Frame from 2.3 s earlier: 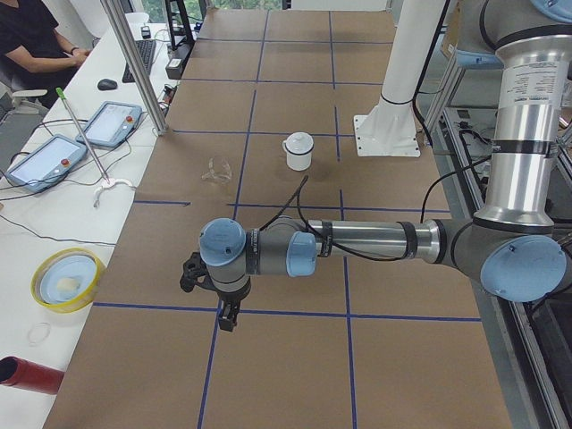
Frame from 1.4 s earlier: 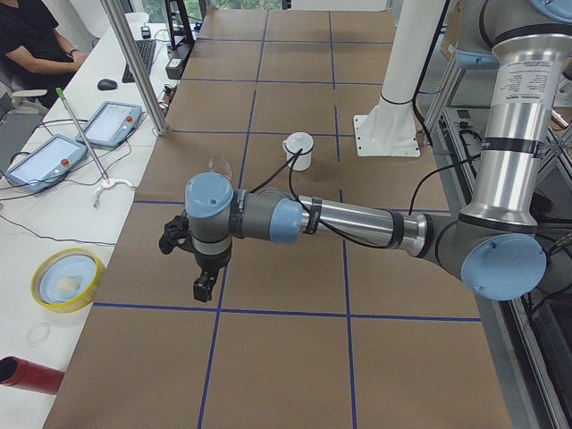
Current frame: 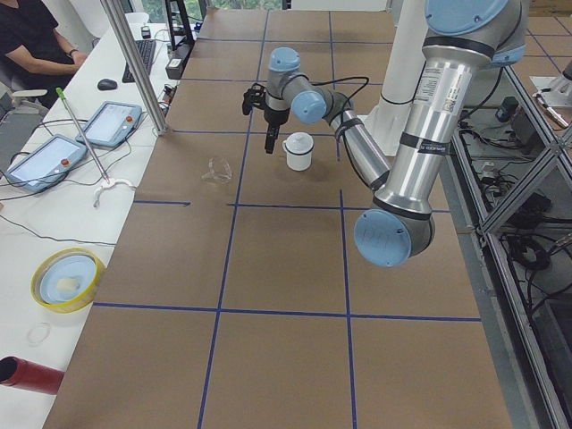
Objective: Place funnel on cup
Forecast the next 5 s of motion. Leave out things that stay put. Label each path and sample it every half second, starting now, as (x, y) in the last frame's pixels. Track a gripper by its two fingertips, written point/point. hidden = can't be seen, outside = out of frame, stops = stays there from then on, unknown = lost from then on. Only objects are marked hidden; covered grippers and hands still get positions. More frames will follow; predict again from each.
white round lid: (299, 141) (299, 141) (299, 141) (299, 141) (299, 141) (299, 140) (298, 141) (291, 149) (284, 157) (279, 170) (276, 186)
robot's left gripper: (269, 153)/(275, 134) (288, 148)/(292, 130) (299, 145)/(300, 128) (299, 144)/(300, 130) (299, 143)/(300, 134) (299, 144)/(300, 135) (300, 138)/(300, 132) (294, 133)/(294, 126) (284, 152)/(285, 146) (279, 171)/(280, 165) (276, 185)/(276, 179)

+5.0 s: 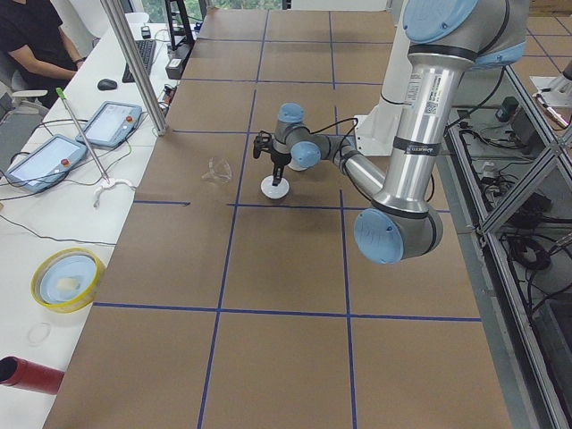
clear funnel: (218, 171) (218, 171) (218, 171) (218, 171) (218, 171) (218, 171) (221, 173) (218, 169) (225, 158) (241, 140) (261, 135)
robot's left gripper: (275, 186)/(276, 179) (275, 189)/(276, 177) (264, 179)/(265, 161) (251, 163)/(242, 145) (237, 162)/(221, 147) (232, 166)/(215, 152) (225, 168)/(214, 159) (213, 162)/(212, 161) (208, 146)/(207, 145) (231, 127)/(231, 127) (260, 123)/(260, 122)

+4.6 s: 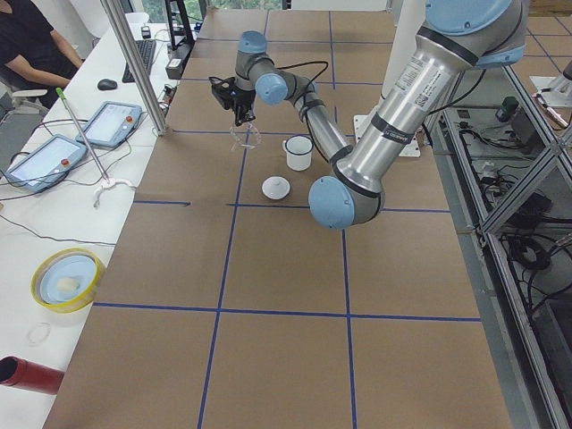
clear funnel: (245, 137) (265, 134) (285, 131) (303, 129) (303, 134) (301, 137) stops
robot's left gripper: (238, 126)/(237, 125) (268, 122)/(267, 121) (292, 121)/(291, 120) (300, 122)/(300, 121) (302, 127)/(301, 125) (302, 130)/(295, 119) (280, 124)/(276, 107) (233, 142)/(239, 124) (199, 198)/(212, 178) (208, 279)/(225, 253) (231, 313)/(246, 283)

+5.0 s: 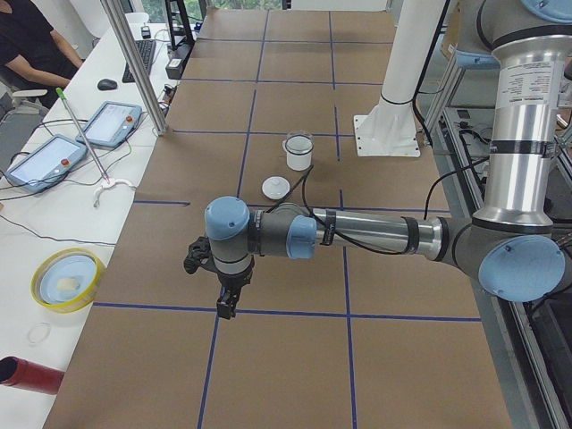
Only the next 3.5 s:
robot's left gripper: (232, 314)/(247, 284) (246, 318)/(257, 287) stops

